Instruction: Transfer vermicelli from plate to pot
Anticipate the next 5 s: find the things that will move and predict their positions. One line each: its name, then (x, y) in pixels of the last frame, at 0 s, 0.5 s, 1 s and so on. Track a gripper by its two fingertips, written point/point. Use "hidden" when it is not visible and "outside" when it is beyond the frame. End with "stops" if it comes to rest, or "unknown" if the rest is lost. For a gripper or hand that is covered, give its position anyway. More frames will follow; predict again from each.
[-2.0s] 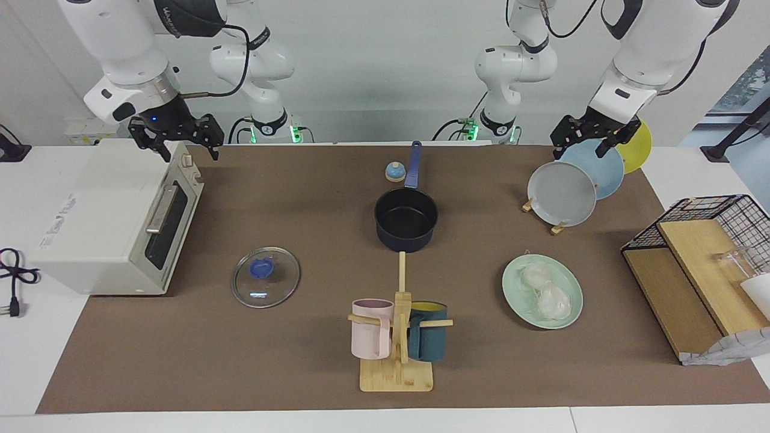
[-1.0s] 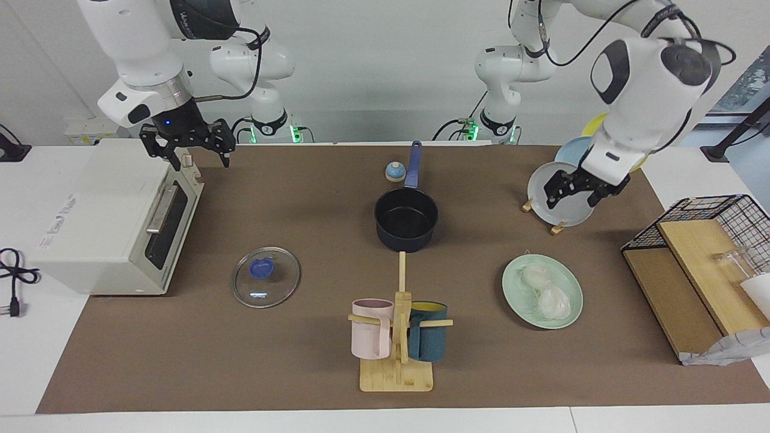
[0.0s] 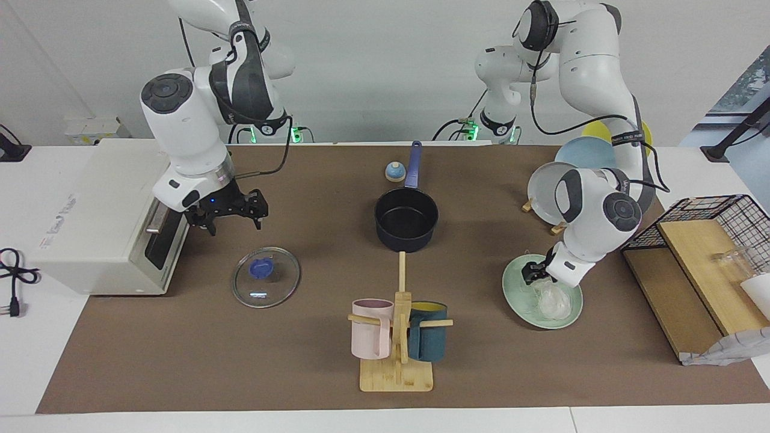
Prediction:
white vermicelli bundle: (547, 295) (545, 288) (483, 188) (423, 200) (410, 218) stops
glass lid with blue knob: (266, 277) (266, 277) (266, 277) (266, 277) (266, 277) (266, 277) (268, 276) (277, 270) (314, 245) (354, 221) (387, 205)
robot's left gripper: (529, 283)/(555, 281) (537, 276)/(546, 275) (470, 170)/(478, 170) (410, 183)/(418, 182) (398, 206)/(405, 205) (397, 216)/(406, 215) (435, 199)/(469, 197) (550, 177)/(588, 175) (566, 174)/(605, 172) stops
robot's right gripper: (216, 233)/(257, 227) (224, 246)/(263, 240) (235, 255)/(273, 249) (244, 271)/(280, 265) (246, 275)/(281, 268) (250, 276)/(279, 270) (253, 276)/(277, 271) (258, 269)/(283, 263) (297, 239)/(323, 233) (345, 211)/(371, 209) (377, 196)/(403, 195)

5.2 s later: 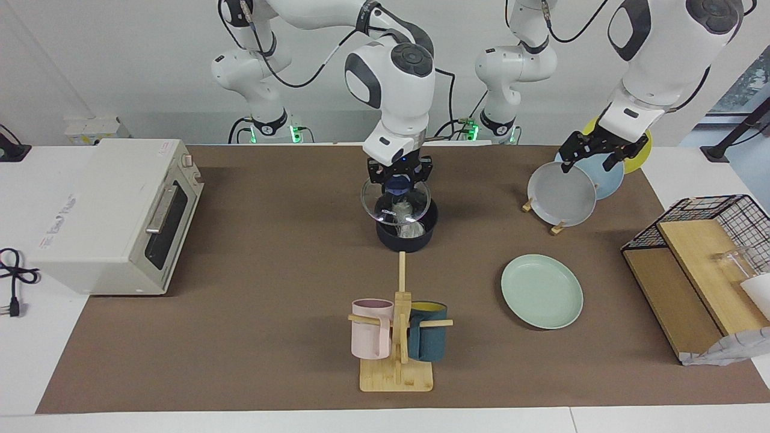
glass lid with blue knob: (396, 201) (406, 203) (409, 212) stops
robot's right gripper: (384, 192)/(409, 191) (398, 197)/(422, 197) (399, 204)/(422, 204) (398, 206)/(421, 206) (397, 206)/(420, 206) (396, 207)/(420, 207) (386, 204)/(422, 204) (315, 196)/(355, 196) (224, 165)/(269, 165) (190, 142)/(235, 143) (169, 133)/(214, 131)

